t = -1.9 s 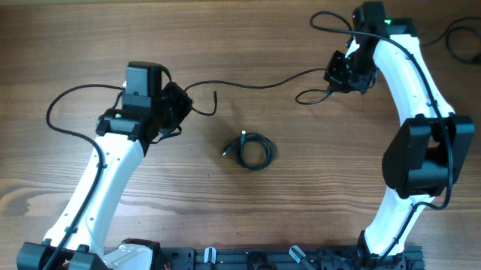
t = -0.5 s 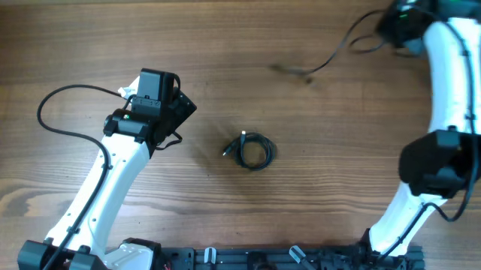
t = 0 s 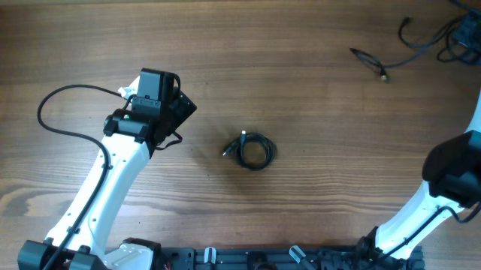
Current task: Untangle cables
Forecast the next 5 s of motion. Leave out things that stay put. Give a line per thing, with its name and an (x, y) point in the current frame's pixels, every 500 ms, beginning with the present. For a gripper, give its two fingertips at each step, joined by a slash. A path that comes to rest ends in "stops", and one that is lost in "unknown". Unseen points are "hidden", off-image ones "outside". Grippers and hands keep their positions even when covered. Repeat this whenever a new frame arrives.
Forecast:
black cable: (413, 57) (437, 73) (447, 79) stops
robot's left gripper: (162, 124)/(185, 102) (163, 122)/(185, 100) (163, 122)/(185, 100) (163, 122)/(186, 100) (180, 140)/(210, 121) (150, 148)/(176, 123) (166, 149)/(194, 128) (172, 147)/(202, 127) stops
robot's right gripper: (479, 40)/(479, 40) outside outside (389, 49)/(406, 74) (276, 90)/(307, 93) (273, 126)/(308, 125) (271, 131)/(304, 130) (268, 140)/(282, 141) (268, 148)/(274, 148) stops

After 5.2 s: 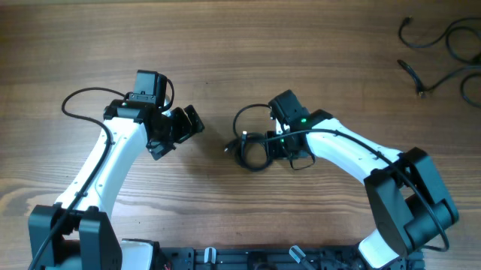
black cable with silver plugs: (252, 151) (228, 140) (211, 140) (224, 143) (248, 172) (236, 156) (224, 140) (212, 127) (231, 119) (237, 118) (238, 119)
robot's left gripper: (173, 146)/(202, 127) (187, 144)/(215, 127) (202, 138)/(213, 132) (196, 141)/(200, 138) (189, 142)/(200, 136) (188, 143)/(202, 134) (199, 142)/(212, 135) (197, 139)/(210, 132) (166, 145)/(172, 142) (182, 137)/(192, 131) (189, 138)/(198, 134)
robot's right gripper: (269, 154)/(276, 154) (247, 141)/(247, 141) (228, 138)/(228, 138) (254, 140)/(256, 141) (245, 140)/(269, 145) (245, 171)/(269, 173) (226, 133)/(226, 133) (207, 109)/(207, 109) (279, 64)/(279, 64) (305, 90)/(305, 91) (305, 91)/(305, 91)

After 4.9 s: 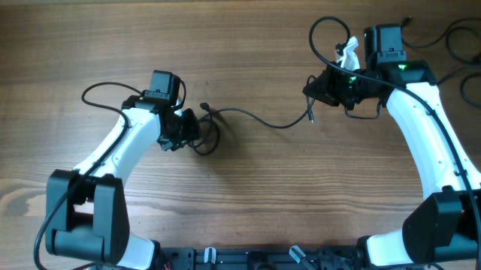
black cable with silver plugs: (238, 119) (239, 120) (247, 114) (246, 114) (243, 114) (232, 112) (245, 116) (244, 116) (240, 112) (223, 101) (244, 119)
robot's left gripper: (188, 140)/(200, 134) (192, 141)/(192, 141) (158, 107)/(177, 100) (214, 119)/(227, 116) (200, 131)/(205, 130) (144, 110)/(146, 109) (141, 84)/(145, 81) (202, 130)/(202, 130) (154, 111)/(154, 111) (92, 70)/(92, 70) (82, 88)/(82, 88)
robot's right gripper: (305, 91)/(305, 91) (312, 97)/(312, 97) (329, 99)/(329, 100) (325, 99)/(326, 99) (325, 98)/(326, 99) (325, 99)/(325, 99) (328, 99)/(329, 99) (328, 99)/(329, 99) (328, 99)/(329, 99) (328, 97)/(328, 97) (326, 115)/(326, 115)

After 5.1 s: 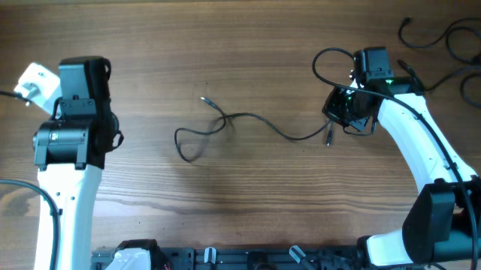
black cable with silver plugs: (250, 124) (250, 124) (250, 124) (248, 122) (247, 122) (247, 122) (247, 120) (247, 116) (236, 103) (252, 133) (252, 133)
robot's left gripper: (67, 101)/(67, 101) (130, 116)/(130, 116) (187, 145)/(187, 145) (166, 117)/(166, 117) (183, 125)/(187, 123) (172, 140)/(205, 135) (181, 138)/(197, 141) (200, 116)/(203, 116) (172, 95)/(172, 95) (155, 116)/(165, 110) (181, 163)/(183, 162)
robot's right gripper: (328, 114)/(328, 115) (328, 113)/(329, 113) (327, 111)/(327, 111) (327, 110)/(327, 111) (326, 108)/(327, 108) (325, 108)/(326, 108) (325, 108)/(326, 108) (329, 107)/(330, 108) (335, 110)/(336, 110) stops

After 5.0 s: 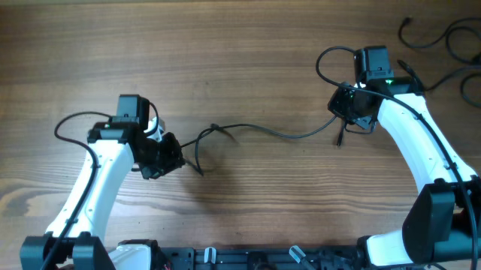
black cable with silver plugs: (252, 133) (249, 123) (249, 124) (249, 122) (249, 118) (248, 116) (247, 115) (236, 100) (248, 125) stops
robot's left gripper: (181, 163)/(183, 162) (178, 125)/(178, 125) (185, 95)/(185, 95) (175, 143)/(183, 127) (182, 113)/(188, 97) (178, 101)/(183, 86) (183, 99)/(184, 90) (166, 73)/(166, 73) (167, 119)/(179, 105) (166, 171)/(183, 150) (172, 156)/(183, 137)

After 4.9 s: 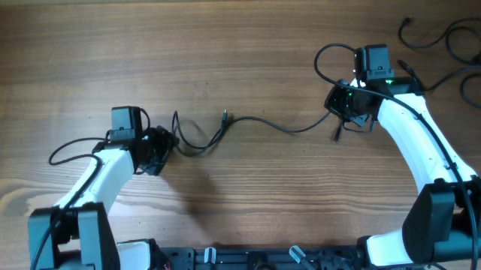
black cable with silver plugs: (248, 125) (252, 124) (251, 119) (249, 119) (247, 119) (244, 119) (244, 118) (244, 117) (231, 109) (207, 84) (326, 102)
robot's left gripper: (165, 160)/(177, 140) (186, 152)/(193, 135) (188, 145)/(188, 145) (123, 118)/(123, 118) (99, 92)/(101, 89) (112, 87)/(119, 80) (161, 125)/(181, 109) (173, 124)/(187, 114) (156, 90)/(157, 90) (90, 73)/(90, 72) (168, 88)/(186, 67)
robot's right gripper: (330, 107)/(332, 108) (330, 106)/(332, 107) (330, 107)/(332, 108) (331, 107)/(332, 108) (336, 111)/(336, 111) (348, 110)/(348, 110) (346, 109)/(346, 110) (346, 109)/(346, 109) (346, 111)/(347, 111) (357, 78)/(357, 78) (472, 55)/(472, 55)

